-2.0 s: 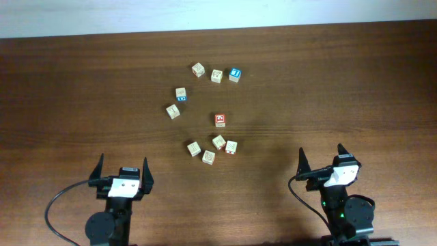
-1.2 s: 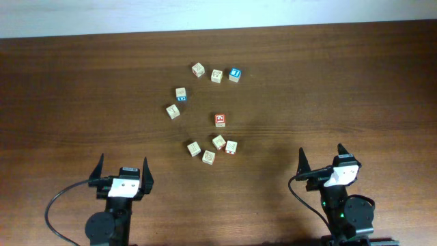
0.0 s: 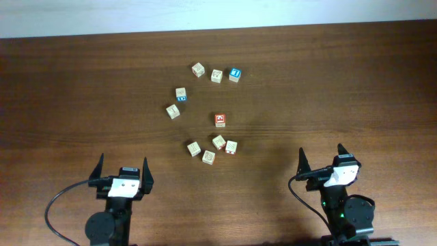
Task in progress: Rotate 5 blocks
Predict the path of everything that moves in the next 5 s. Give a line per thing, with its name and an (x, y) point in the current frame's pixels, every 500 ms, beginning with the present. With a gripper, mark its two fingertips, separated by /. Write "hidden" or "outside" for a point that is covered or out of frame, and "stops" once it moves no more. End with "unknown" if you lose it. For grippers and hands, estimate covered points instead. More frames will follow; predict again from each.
cream block with red side: (231, 147) (231, 147) (231, 147) (231, 147) (231, 147) (231, 147) (231, 147) (232, 146) (234, 143) (235, 140) (243, 131)
robot's left gripper: (104, 155)/(143, 158) (113, 153)/(151, 159) (121, 151)/(159, 161) (118, 129)/(155, 142) (133, 101)/(163, 110) (160, 102)/(186, 110) (127, 112)/(156, 104) (129, 119)/(158, 109) stops
robot's right gripper: (302, 149)/(337, 145) (302, 148)/(337, 144) (299, 147)/(335, 141) (299, 129)/(336, 120) (273, 94)/(303, 89) (242, 90)/(262, 90) (210, 99)/(230, 97) (220, 122)/(238, 121) (226, 147)/(245, 146) (228, 149)/(239, 149) (245, 129)/(251, 130)

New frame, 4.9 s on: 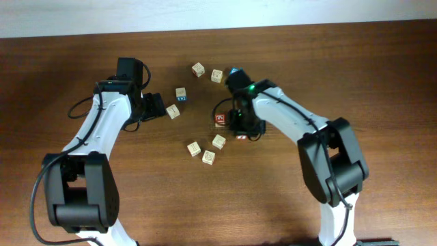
cream block with red side: (241, 133) (253, 125) (254, 124) (254, 124) (254, 124) (254, 124) (254, 124) (255, 124) hidden hidden hidden
red-topped letter block: (220, 120) (220, 120) (220, 120) (220, 123) (221, 124) (224, 124) (232, 124) (241, 124) stops
robot's right gripper: (240, 133)/(246, 134) (250, 126)/(259, 126) (235, 102)/(253, 102) (212, 115)/(223, 114) (215, 111)/(228, 110) (220, 121)/(230, 120) (230, 120)/(236, 119) (240, 119)/(246, 118) (236, 120)/(251, 117) (215, 130)/(230, 127) (214, 144)/(228, 143)

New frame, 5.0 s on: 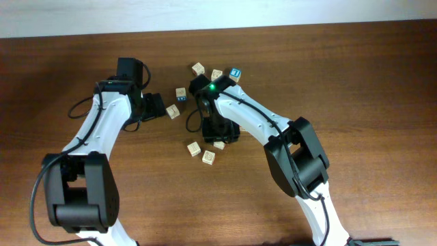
cream wooden block: (219, 143) (222, 133) (228, 125) (235, 122) (236, 122) hidden hidden (236, 122) stops
cream block with blue side: (208, 157) (208, 157) (208, 157) (208, 157) (208, 157) (212, 157) (220, 145) (224, 130) (223, 122) (221, 122) (219, 122)
robot's right gripper: (214, 144)/(228, 143) (217, 138)/(225, 137) (230, 122)/(237, 121) (230, 120)/(243, 119) (202, 149)/(217, 146) (208, 157)/(219, 156) (214, 137)/(222, 136) (218, 123)/(226, 121) (218, 117)/(227, 115) (217, 116)/(227, 115) (206, 114)/(220, 111)

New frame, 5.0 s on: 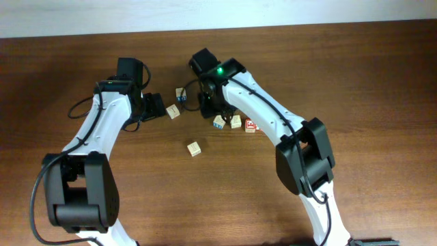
cream wooden block: (194, 149) (194, 149) (199, 143) hidden (206, 128) stops
robot's right gripper: (206, 114)/(220, 111) (189, 150)/(203, 144) (194, 143)/(203, 140) (200, 127)/(210, 125) (200, 132)/(216, 130) (214, 108)/(226, 103) (216, 117)/(224, 111) (216, 121)/(223, 114) (219, 119)/(224, 114) (224, 121)/(225, 121) (225, 123)/(226, 123)

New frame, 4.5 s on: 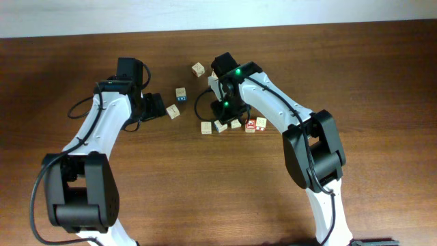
cream wooden block: (236, 122) (236, 122) (236, 122) (236, 122) (236, 122) (236, 122) (231, 124) (225, 126) (221, 127) hidden hidden
cream block with blue side: (221, 126) (219, 126) (217, 126) (216, 126) (214, 127) (214, 127) stops
robot's right gripper: (224, 121)/(225, 121) (225, 123)/(226, 123) (224, 123)/(225, 123) (219, 124)/(221, 124) (218, 125)/(231, 124) (238, 110)/(239, 110) (245, 114)/(245, 114) (237, 122)/(237, 122) (228, 126)/(228, 126) (230, 133)/(233, 132) (225, 137)/(226, 137)

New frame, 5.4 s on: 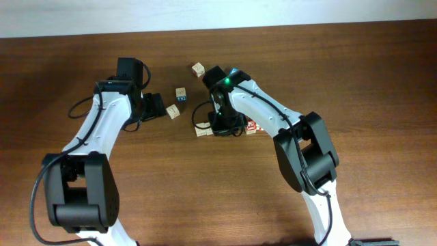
red-topped letter block: (251, 127) (251, 127) (251, 127) (249, 126) (248, 124) hidden hidden (243, 120) (236, 122) (231, 124) (229, 124)
robot's right gripper: (223, 135)/(224, 135) (223, 134)/(224, 134) (231, 129)/(233, 129) (256, 132)/(260, 131) (251, 128)/(255, 128) (244, 122)/(248, 121) (242, 117)/(252, 114) (242, 116)/(249, 115) (236, 117)/(242, 116) (224, 122)/(233, 120) (222, 119)/(235, 116)

